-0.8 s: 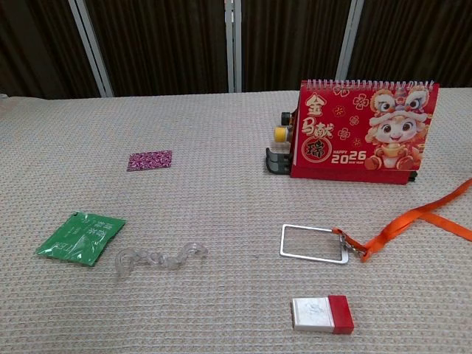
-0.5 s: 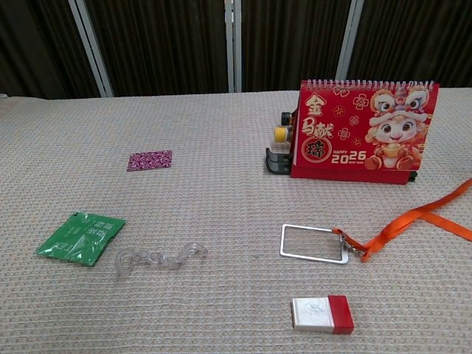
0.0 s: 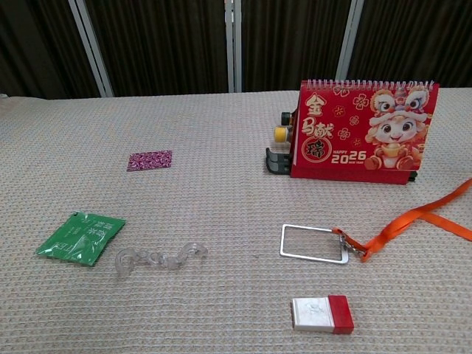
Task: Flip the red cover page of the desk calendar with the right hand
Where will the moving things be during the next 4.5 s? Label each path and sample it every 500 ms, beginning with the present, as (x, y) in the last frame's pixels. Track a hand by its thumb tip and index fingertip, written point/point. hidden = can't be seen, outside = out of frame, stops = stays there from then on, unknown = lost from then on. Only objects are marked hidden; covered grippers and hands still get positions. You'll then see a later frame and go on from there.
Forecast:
red desk calendar: (361, 131) (361, 131) (361, 131) (361, 131) (361, 131) (356, 128) (347, 123) (345, 116) (345, 114) (345, 126)
right robot hand: outside (434, 139)/(442, 176) (409, 155)/(409, 178) (410, 162)/(409, 178) (411, 168)/(408, 183) (389, 158)/(384, 174) (352, 132)/(351, 151) (381, 28)/(379, 49) (400, 6)/(400, 23) (395, 37)/(398, 49)

